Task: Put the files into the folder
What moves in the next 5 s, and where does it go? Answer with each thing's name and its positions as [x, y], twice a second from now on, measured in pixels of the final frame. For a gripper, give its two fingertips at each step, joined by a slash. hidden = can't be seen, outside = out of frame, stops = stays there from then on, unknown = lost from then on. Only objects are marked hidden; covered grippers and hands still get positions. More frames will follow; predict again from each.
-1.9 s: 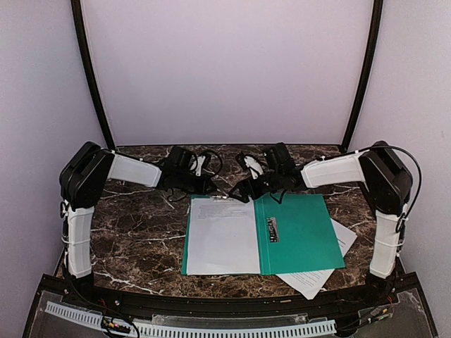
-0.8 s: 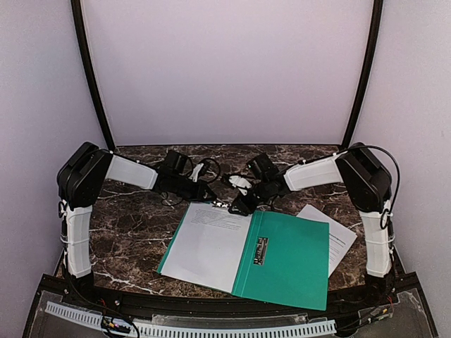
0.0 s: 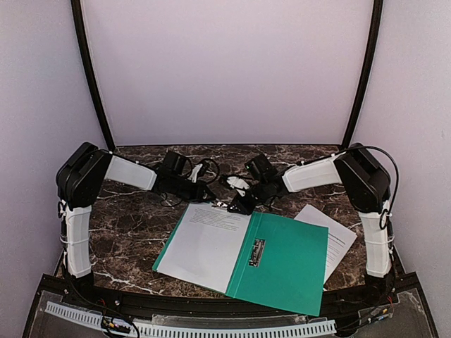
green folder: [250, 256] [249, 256] [248, 257] [247, 257] [243, 258] [241, 258] stops

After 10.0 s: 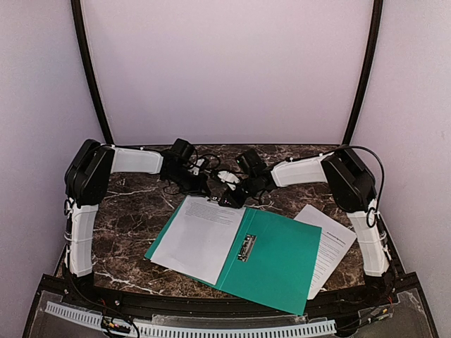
white sheet with one paragraph: [199, 239] [199, 239] [200, 240] [201, 240] [200, 241] [200, 243] [201, 246] stops
robot's left gripper: [207, 196]/[208, 196] [207, 196]/[208, 196] [206, 197]/[207, 197] [205, 199]/[206, 199] [203, 201]/[204, 201] [204, 200]/[205, 199] [204, 200]/[204, 200] [201, 205]/[202, 205] [202, 204]/[202, 203] [203, 201]/[203, 201] [201, 207]/[201, 207]

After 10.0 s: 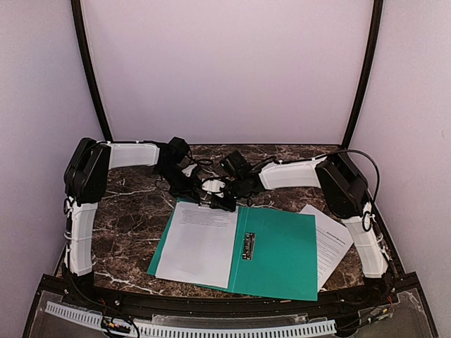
green folder: [242, 249] [242, 249] [242, 249] [242, 249] [241, 249] [241, 247] [240, 244] [237, 241] [235, 239] [232, 238] [229, 239]
white sheet with one paragraph: [198, 245] [198, 246] [197, 245] [197, 245] [197, 244] [198, 240] [199, 234] [204, 221] [208, 209] [209, 204] [209, 203]
robot's left gripper: [198, 201]/[199, 201] [194, 193]/[200, 193] [175, 200]/[187, 199] [159, 222]/[177, 221] [175, 233]/[191, 246] [189, 267]/[199, 290] [181, 253]/[193, 275] [170, 223]/[186, 237] [170, 207]/[186, 217] [154, 232]/[174, 239] [176, 238]/[194, 236]
robot's right gripper: [212, 209]/[213, 204] [211, 209]/[212, 203] [211, 208]/[213, 200] [214, 200]/[225, 184] [247, 203]/[264, 192] [253, 211]/[269, 202] [252, 212]/[266, 204] [253, 211]/[268, 206] [253, 211]/[270, 209] [251, 214]/[268, 212] [252, 221]/[271, 218]

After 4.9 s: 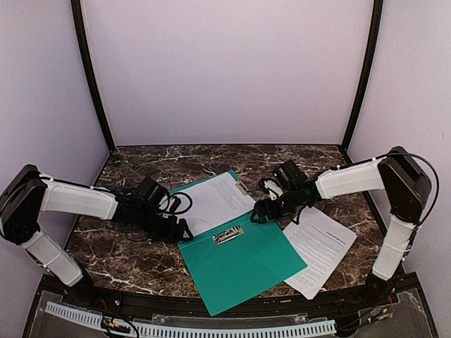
green folder: [230, 241] [227, 230] [221, 224] [217, 221] stops
white sheet with one paragraph: [208, 204] [218, 194] [218, 189] stops
white sheet with heading and full-page text: [311, 251] [311, 251] [311, 251] [311, 251] [311, 251] [311, 251] [310, 250] [307, 247] [306, 237] [294, 198] [254, 190]
robot's left gripper: [174, 239]/[192, 238] [178, 219]/[195, 213] [162, 199]/[181, 196] [197, 179]/[213, 181] [266, 205]/[278, 214] [275, 234]/[284, 242] [277, 240]/[283, 245] [277, 241]/[283, 245] [272, 236]/[279, 240] [237, 175]/[246, 178] [202, 176]/[213, 177]
robot's right gripper: [251, 220]/[270, 218] [252, 220]/[272, 218] [256, 220]/[279, 217] [294, 224]/[322, 228] [314, 249]/[342, 260] [317, 266]/[341, 277] [309, 259]/[329, 271] [315, 259]/[324, 265] [320, 246]/[321, 246] [302, 206]/[302, 206] [267, 202]/[267, 202]

